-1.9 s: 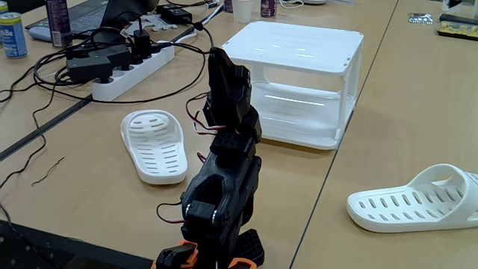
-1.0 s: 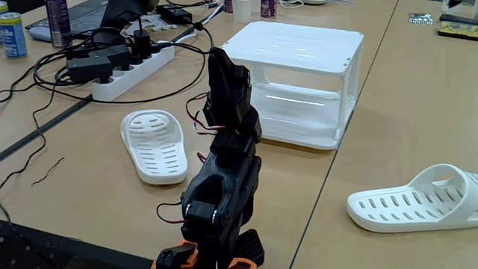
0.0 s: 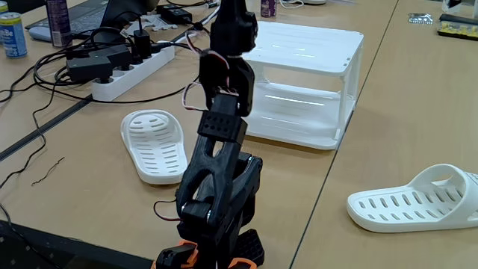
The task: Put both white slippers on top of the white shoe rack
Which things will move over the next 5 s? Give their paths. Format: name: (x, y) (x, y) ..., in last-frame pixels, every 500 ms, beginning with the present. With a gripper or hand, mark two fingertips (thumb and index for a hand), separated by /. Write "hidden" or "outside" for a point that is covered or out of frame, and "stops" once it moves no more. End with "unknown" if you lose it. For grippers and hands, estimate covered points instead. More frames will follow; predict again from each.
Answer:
gripper: outside outside outside (186, 10)/(183, 24) (149, 61)/(147, 76) (140, 56)/(138, 70) (132, 83)/(131, 97) (149, 92)/(148, 106) (153, 97)/(152, 110) (162, 109)/(161, 123) (161, 101)/(159, 115)

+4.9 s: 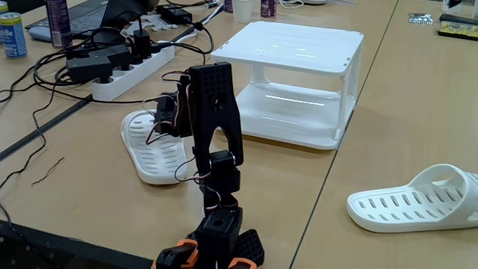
white slipper: (154, 146) (154, 146) (142, 138) (130, 121) (125, 77) (146, 79) (134, 80) (122, 80) (132, 97) (146, 131) (150, 148)
human hand: outside (474, 105)/(450, 103) outside outside outside outside outside (427, 105)/(396, 111) outside outside outside
gripper: (162, 103)/(161, 116) (154, 103)/(153, 116) (150, 95)/(149, 97) (120, 84)/(120, 85) (131, 29)/(131, 30) (149, 32)/(149, 33) (141, 33)/(141, 34) (136, 37)/(134, 37) (138, 48)/(135, 49) (142, 68)/(131, 77) (177, 104)/(175, 117)

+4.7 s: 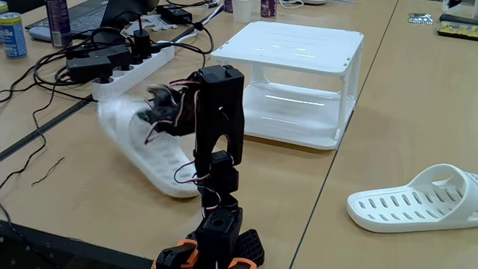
white slipper: (148, 146) (151, 150) (154, 154) (155, 156) (155, 156) (156, 155) (158, 148) (160, 140) stops
gripper: (148, 88)/(140, 99) (195, 111)/(193, 125) (215, 119)/(215, 120) (169, 95)/(169, 96) (125, 135)/(125, 136) (132, 170)/(133, 171) (172, 161)/(172, 162) (203, 129)/(203, 130) (174, 91)/(174, 93) (140, 82)/(139, 86) (141, 99)/(141, 100)

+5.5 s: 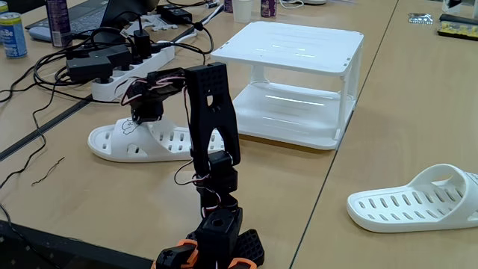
white slipper: (158, 140) (158, 140) (157, 139) (157, 138) (155, 138) (144, 141) (132, 152) (125, 160) stops
gripper: (141, 121)/(141, 121) (161, 160)/(161, 161) (184, 119)/(184, 119) (178, 109)/(178, 109) (170, 101)/(170, 101) (149, 109)/(149, 109) (125, 124)/(125, 124) (127, 132)/(127, 132) (179, 106)/(179, 107) (193, 130)/(193, 130) (206, 162)/(206, 163)

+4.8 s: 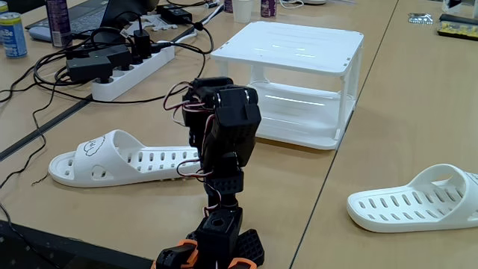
white slipper: (124, 161) (124, 161) (122, 161) (107, 163) (88, 164) (82, 164) (82, 164) (82, 164) (82, 164) (83, 164) (89, 154)
gripper: (203, 151)/(203, 151) (204, 168)/(204, 168) (200, 179)/(200, 180) (179, 161)/(179, 161) (140, 145)/(140, 145) (121, 121)/(121, 121) (115, 104)/(115, 104) (57, 128)/(58, 128) (26, 165)/(26, 166) (24, 195)/(25, 195) (56, 185)/(56, 185)

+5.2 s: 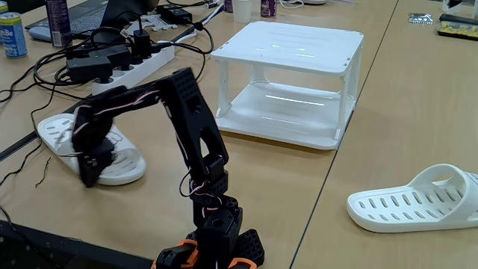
white slipper: (91, 149) (99, 145) (99, 145) (99, 145) (96, 143) (93, 140) (91, 134) (95, 117) (117, 97) (132, 76) (162, 39)
gripper: (86, 186)/(87, 186) (147, 181)/(147, 182) (149, 155)/(149, 155) (142, 134)/(143, 140) (141, 135)/(142, 147) (127, 131)/(129, 147) (104, 118)/(106, 133) (100, 96)/(100, 98) (125, 80)/(125, 81) (138, 51)/(138, 52) (180, 9)/(179, 11)

